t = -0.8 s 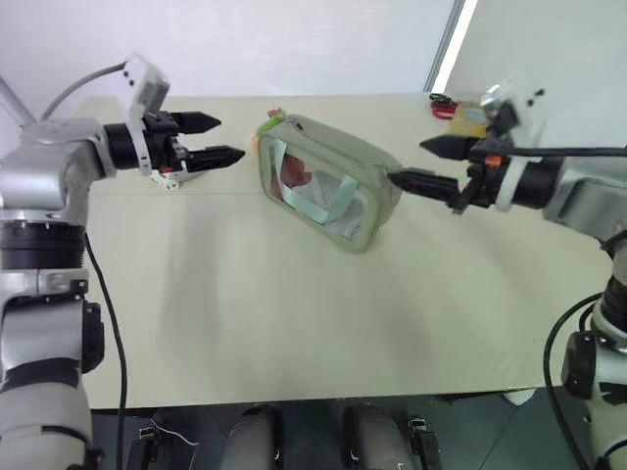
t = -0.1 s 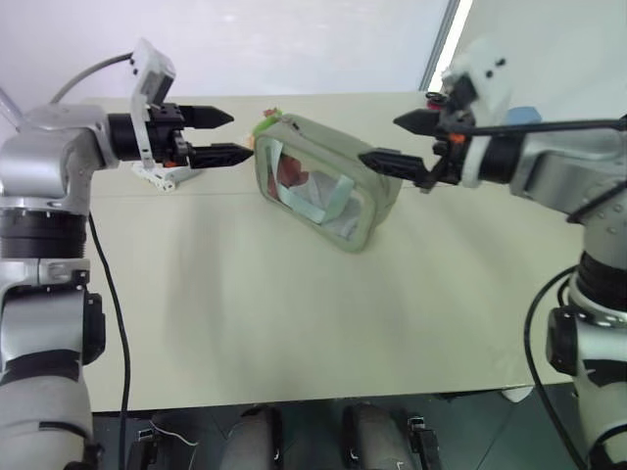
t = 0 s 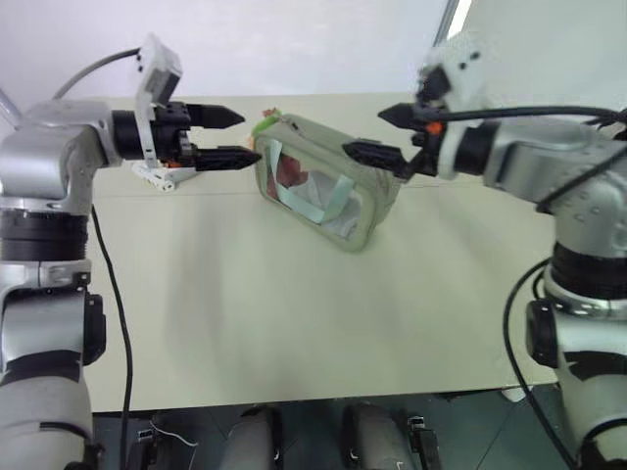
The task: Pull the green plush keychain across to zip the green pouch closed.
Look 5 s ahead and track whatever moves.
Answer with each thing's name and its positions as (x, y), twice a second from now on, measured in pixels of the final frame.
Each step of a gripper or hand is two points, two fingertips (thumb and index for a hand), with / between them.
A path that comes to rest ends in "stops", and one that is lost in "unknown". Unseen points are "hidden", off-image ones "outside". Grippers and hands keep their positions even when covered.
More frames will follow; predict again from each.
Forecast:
green zippered pouch: (327, 182) (323, 183) (318, 183) (312, 198) (305, 213) (300, 223) stops
green plush keychain: (265, 126) (262, 127) (257, 128) (239, 155) (222, 181) (211, 199) (209, 202) (209, 200) (234, 181) (267, 175) (280, 178)
left gripper: (245, 119)/(263, 157) (248, 125)/(266, 165) (247, 129)/(265, 170) (214, 129)/(234, 167) (181, 129)/(203, 163) (165, 144)/(186, 176) (181, 170)/(198, 202) (203, 182)/(211, 202) (232, 167)/(233, 179) (261, 151)/(268, 178) (243, 160)/(253, 201)
right gripper: (377, 115)/(342, 147) (344, 141)/(325, 159) (316, 163)/(310, 170) (330, 172)/(325, 192) (344, 181)/(340, 214) (348, 198)/(346, 225) (341, 215)/(341, 222) (338, 214)/(337, 219) (336, 209)/(335, 214) (334, 204)/(334, 209) (334, 201)/(335, 206)

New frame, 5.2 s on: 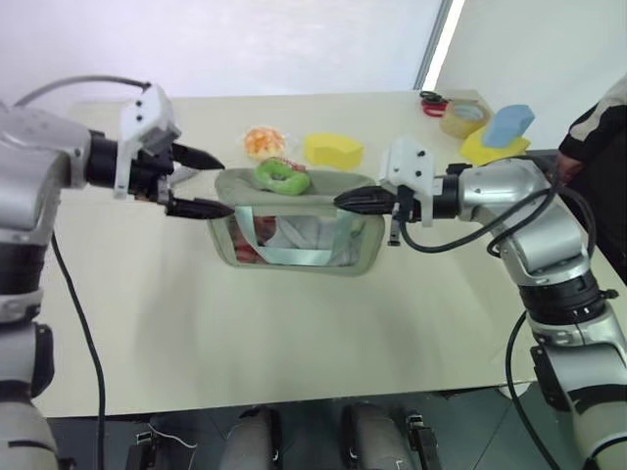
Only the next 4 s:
green plush keychain: (282, 177) (286, 181) (292, 187) (296, 191) (297, 188) (366, 141) (376, 182) (386, 223) (394, 256)
left gripper: (225, 167)/(235, 211) (228, 189)/(237, 224) (228, 198)/(239, 221) (228, 206)/(240, 218) (229, 206)/(241, 218) (231, 205)/(243, 217) (234, 200)/(245, 221) (236, 195)/(247, 224) (229, 178)/(247, 217)
right gripper: (334, 200)/(335, 205) (325, 188)/(324, 207) (313, 174)/(311, 209) (293, 170)/(289, 219) (305, 190)/(298, 202) (370, 135)/(364, 147) (392, 155)/(378, 176) (414, 176)/(391, 205) (435, 190)/(409, 225)
human hand: (561, 182)/(554, 178) (564, 183)/(556, 179) (569, 183)/(560, 180) (568, 192)/(561, 186) (567, 193)/(557, 183) outside outside outside (576, 198)/(567, 191)

